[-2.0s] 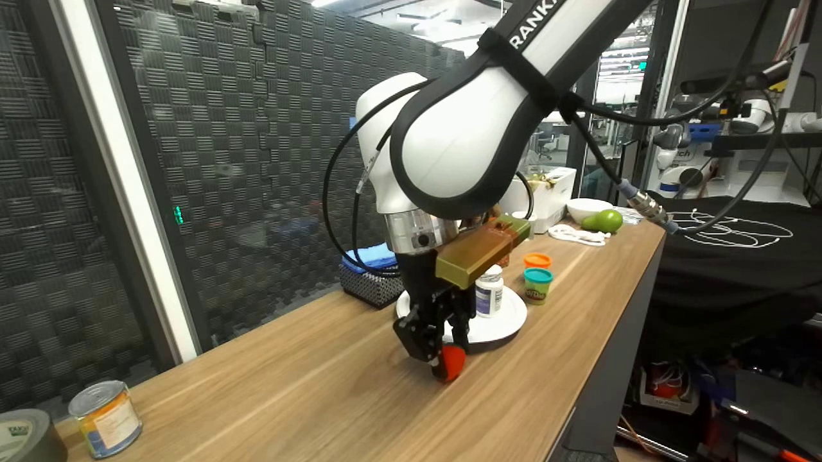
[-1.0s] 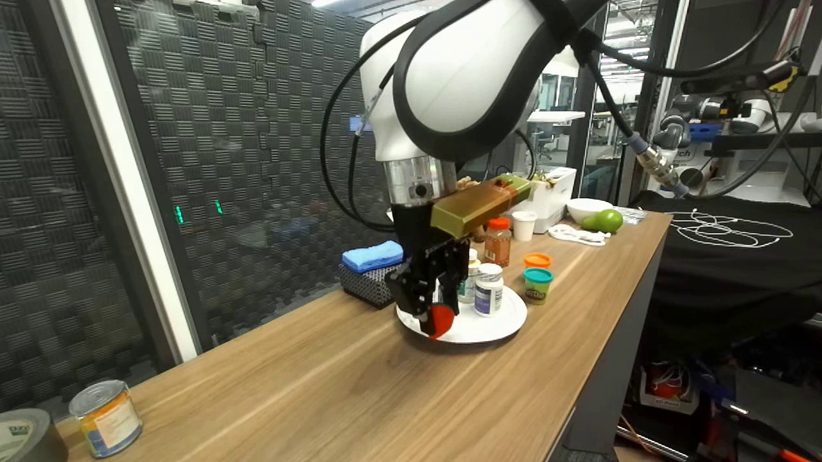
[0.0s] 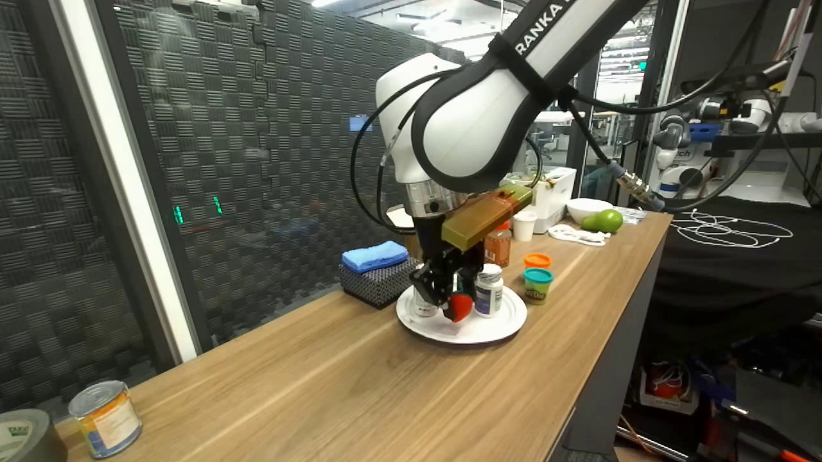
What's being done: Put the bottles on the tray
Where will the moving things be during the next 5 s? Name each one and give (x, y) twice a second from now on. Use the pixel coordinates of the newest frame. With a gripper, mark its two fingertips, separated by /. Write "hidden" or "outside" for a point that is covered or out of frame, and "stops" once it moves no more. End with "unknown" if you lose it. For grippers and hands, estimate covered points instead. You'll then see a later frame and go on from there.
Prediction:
gripper: (470, 300)/(452, 316) (463, 296)/(444, 312) (465, 279)/(434, 307) (458, 256)/(423, 286) (488, 196)/(449, 214) (521, 197)/(479, 204) (553, 229)/(507, 233) (568, 248)/(520, 250) (565, 256)/(518, 258) (560, 255)/(515, 256) (557, 261)/(512, 262)

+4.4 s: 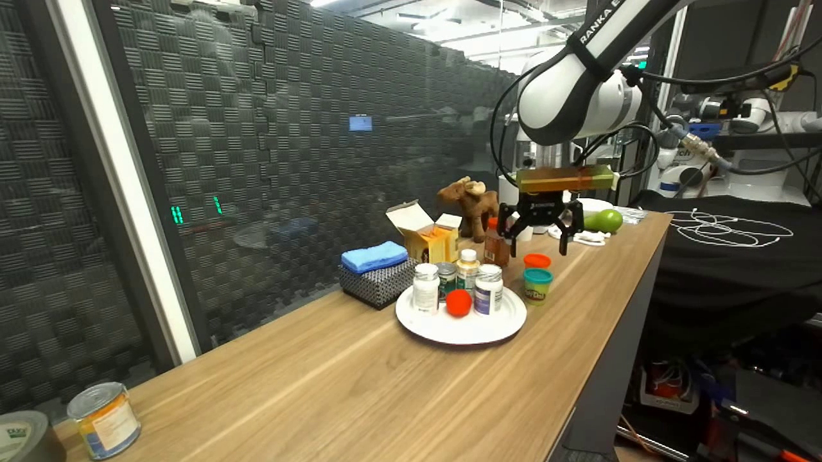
orange-lidded Play-Doh tub: (537, 269) (537, 269) (536, 263) (536, 257) (534, 236) (524, 223) (497, 260) (468, 291) (448, 299) (442, 302) (439, 305)
gripper: (562, 255)/(516, 257) (556, 260)/(511, 260) (559, 264)/(520, 264) (552, 266)/(526, 266) (554, 224)/(527, 224) (542, 211)/(511, 215) (516, 250)/(488, 262) (476, 278)/(453, 294) (456, 287)/(435, 302) (451, 289)/(431, 304) (449, 288)/(429, 303)

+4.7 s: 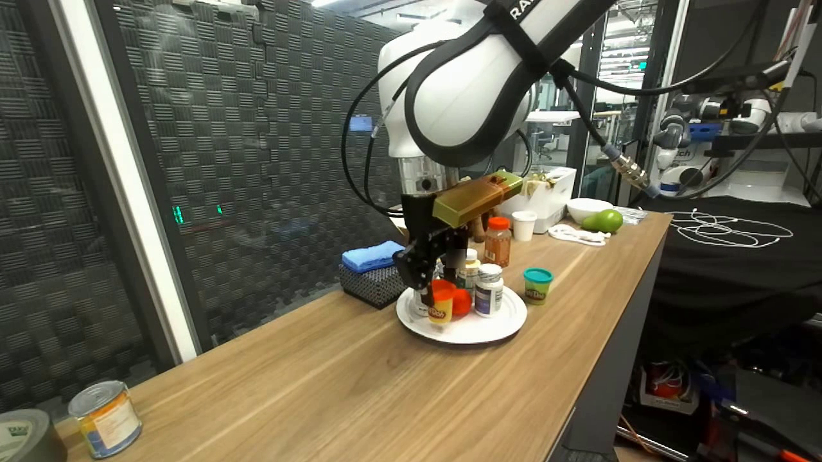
gripper: (450, 289)/(430, 303) (450, 292)/(430, 307) (448, 300)/(429, 315) (444, 298)/(425, 314) (443, 296)/(420, 315) (446, 271)/(411, 296) (478, 219)/(439, 232) (514, 198)/(477, 205) (525, 209)/(489, 216) (519, 218)/(483, 222) (515, 224)/(485, 228)

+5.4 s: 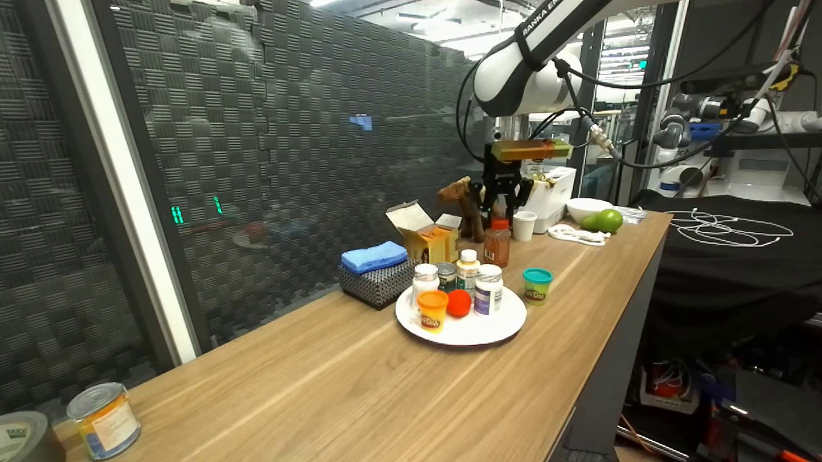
red-capped spice bottle: (497, 243) (500, 214) (510, 212) (515, 245) (509, 281) (481, 300) (475, 298) (476, 298) (479, 298) (484, 291) (487, 289)
gripper: (509, 226)/(490, 228) (515, 195)/(495, 197) (523, 185)/(500, 189) (529, 213)/(506, 224) (519, 248)/(500, 261) (488, 271)/(470, 284) (482, 269)/(464, 280) (485, 273)/(468, 284) (486, 270)/(469, 281) (491, 264)/(474, 275) (500, 264)/(477, 280)

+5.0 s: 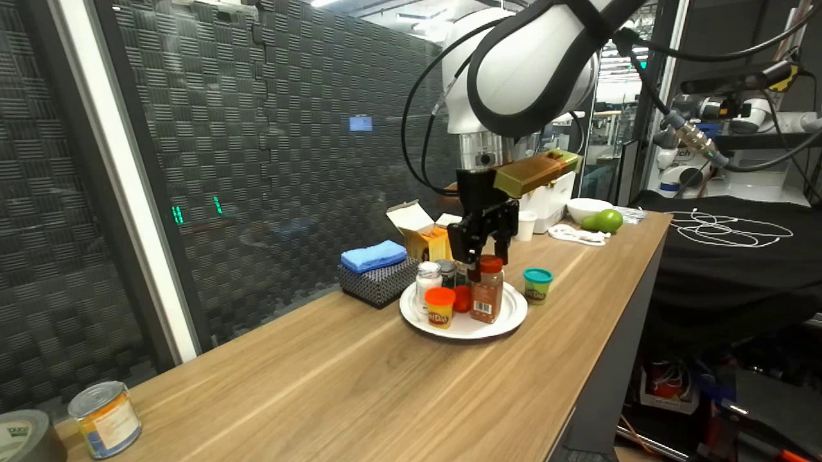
teal-lidded Play-Doh tub: (537, 286) (537, 286) (537, 286) (537, 286) (537, 286) (537, 286) (538, 286) (540, 289) (552, 302) (563, 316) (532, 316)
gripper: (500, 264)/(477, 280) (516, 256)/(482, 274) (550, 225)/(519, 240) (559, 228)/(531, 236) (556, 234)/(530, 248) (552, 249)/(527, 271) (556, 262)/(532, 287) (550, 273)/(535, 288) (553, 276)/(539, 289) (582, 298)/(563, 312) (544, 320)/(520, 333)

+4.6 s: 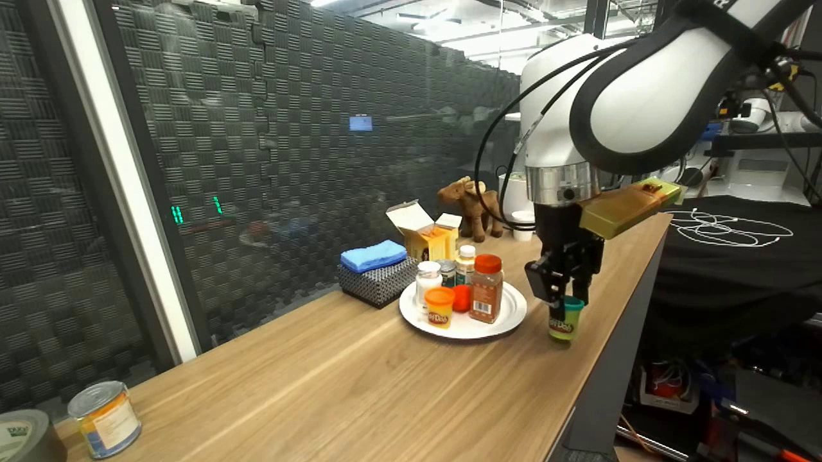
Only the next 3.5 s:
teal-lidded Play-Doh tub: (565, 318) (523, 316) (482, 313) (463, 311) stops
gripper: (579, 304)/(559, 318) (533, 318)/(508, 331) (489, 303)/(463, 314) (477, 299)/(452, 312) (477, 299)/(452, 314) (484, 292)/(444, 319) (481, 277)/(433, 302) (524, 229)/(468, 252)

